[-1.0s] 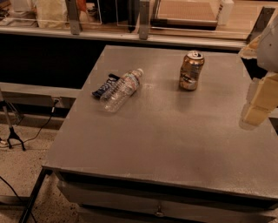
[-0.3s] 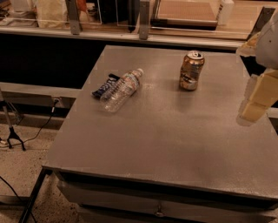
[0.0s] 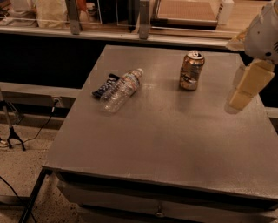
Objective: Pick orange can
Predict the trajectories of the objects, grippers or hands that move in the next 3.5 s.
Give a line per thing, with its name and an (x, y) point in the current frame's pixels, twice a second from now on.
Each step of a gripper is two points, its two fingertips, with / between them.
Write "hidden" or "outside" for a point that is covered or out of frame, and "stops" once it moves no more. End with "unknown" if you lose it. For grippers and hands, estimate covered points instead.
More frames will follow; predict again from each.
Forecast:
orange can: (192, 71) (192, 71) (192, 71) (192, 71) (192, 71) (191, 72) (188, 63) (186, 54)
robot gripper: (231, 111)/(226, 46) (216, 87)/(217, 35) (199, 77)/(206, 32) (191, 76)/(198, 41) (188, 71)/(189, 55) (186, 71)/(187, 56) (184, 62)/(186, 46) (183, 53)/(185, 36)

